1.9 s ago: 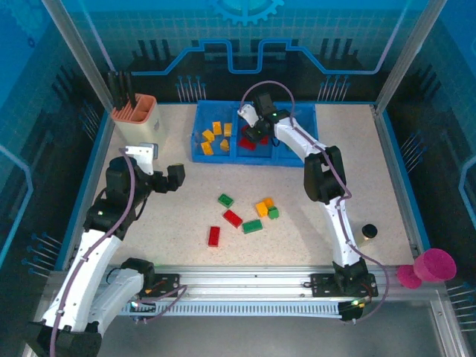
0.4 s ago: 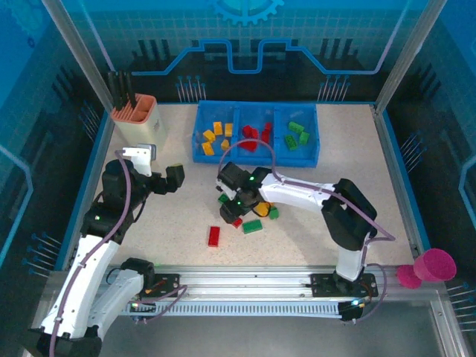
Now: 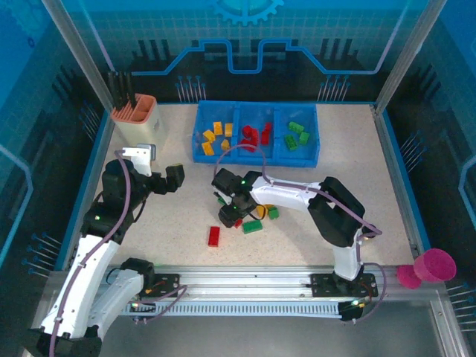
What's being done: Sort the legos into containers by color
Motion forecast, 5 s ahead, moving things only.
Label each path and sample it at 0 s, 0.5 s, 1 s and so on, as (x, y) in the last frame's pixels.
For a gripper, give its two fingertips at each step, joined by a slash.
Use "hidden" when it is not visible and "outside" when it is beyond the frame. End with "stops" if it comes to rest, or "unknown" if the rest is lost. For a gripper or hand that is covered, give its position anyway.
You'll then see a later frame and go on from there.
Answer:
long red lego brick: (233, 219) hidden hidden hidden (250, 150) (250, 151) stops
robot's right gripper: (229, 221)/(241, 211) (230, 225)/(239, 217) (245, 203)/(251, 198) (252, 152)/(258, 148) (246, 146)/(255, 140) (247, 151)/(259, 142) (224, 192)/(236, 182) (209, 218)/(227, 215) (209, 236)/(223, 234) (225, 230)/(231, 227) (252, 143)/(257, 140)

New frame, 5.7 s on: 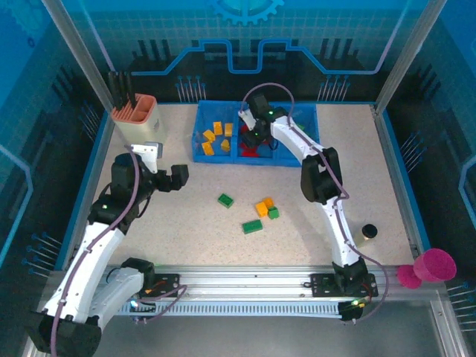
robot's right gripper: (248, 143)/(257, 138) (247, 139)/(258, 131) (226, 188)/(237, 177) (215, 205)/(225, 192) (217, 208)/(227, 194) (222, 206)/(230, 194) (231, 203)/(236, 197) (283, 155)/(290, 152) (290, 131)/(296, 129) (281, 131)/(292, 128) (283, 127)/(294, 124)

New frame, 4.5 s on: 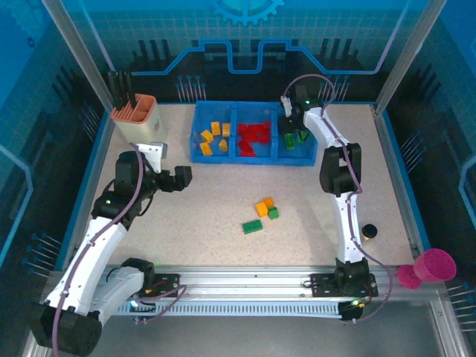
long green lego brick: (252, 226) (252, 226) (252, 226) (252, 226) (252, 226) (252, 226) (252, 226) (261, 204) (275, 168) (285, 153) (295, 141)
robot's right gripper: (281, 131)/(292, 128) (283, 127)/(294, 124) (257, 188)/(267, 179) (253, 234)/(250, 215) (251, 230)/(247, 212) (252, 234)/(248, 217) (253, 231)/(250, 219) (253, 231)/(251, 223) (274, 173)/(276, 166) (287, 139)/(292, 133) (287, 137)/(293, 130)

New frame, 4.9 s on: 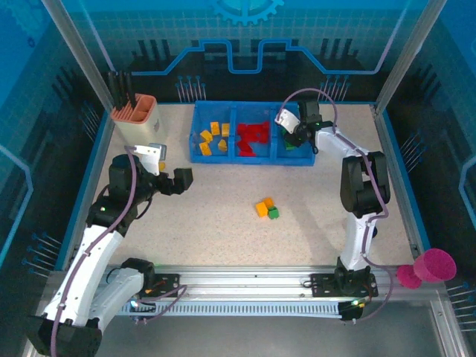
yellow lego brick: (261, 209) (261, 209) (261, 209) (261, 209) (261, 209) (261, 209) (256, 204) stops
robot's left gripper: (165, 165)/(190, 170) (165, 165)/(190, 170) (165, 165)/(190, 170) (166, 165)/(191, 170) (167, 166)/(192, 170) (168, 167)/(193, 171) (168, 167)/(193, 171) (168, 167)/(192, 171) (167, 168)/(192, 171) (197, 177)/(221, 183) (233, 211)/(257, 215)
robot's right gripper: (288, 137)/(293, 130) (290, 142)/(299, 132) (301, 148)/(318, 139) (280, 215)/(298, 212) (272, 219)/(288, 215) (272, 220)/(287, 214) (260, 211)/(275, 204) (262, 211)/(275, 204) (268, 212)/(278, 206) (281, 190)/(287, 188) (295, 136)/(302, 135)

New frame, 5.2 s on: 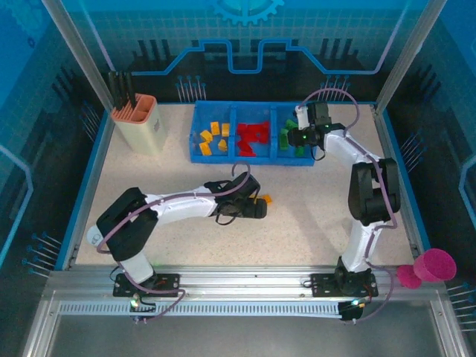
yellow lego brick: (254, 202) hidden hidden hidden hidden (214, 130) stops
small yellow lego brick: (266, 199) (271, 193) (274, 184) hidden hidden hidden hidden hidden hidden hidden hidden
robot's left gripper: (238, 209)/(261, 210) (246, 205)/(260, 204) (246, 200)/(254, 199) (221, 152)/(229, 152) (204, 128)/(212, 127) (206, 126)/(214, 124) (210, 127)/(222, 125) (213, 104)/(228, 103) (177, 137)/(196, 137) (173, 154)/(194, 153) (153, 153)/(181, 151)
robot's right gripper: (291, 138)/(297, 137) (283, 136)/(294, 133) (283, 140)/(295, 137) (281, 164)/(294, 160) (269, 198)/(284, 192) (264, 187)/(280, 181) (266, 187)/(279, 181) (268, 187)/(274, 184) (223, 129)/(229, 125) (213, 138)/(219, 131) (212, 141)/(227, 121)

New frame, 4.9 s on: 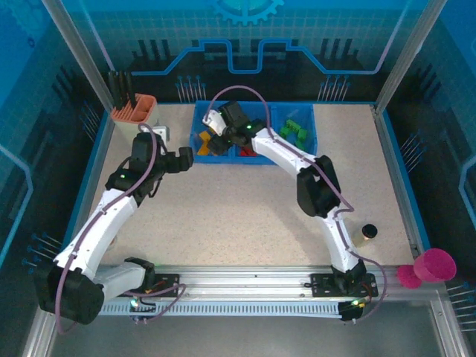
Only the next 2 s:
robot's left gripper: (158, 154)/(186, 152) (151, 183)/(176, 181) (154, 167)/(179, 166) stops
robot's right gripper: (211, 145)/(223, 129) (252, 154)/(275, 137) (305, 178)/(332, 174) (306, 173)/(331, 169) (308, 166)/(334, 163)

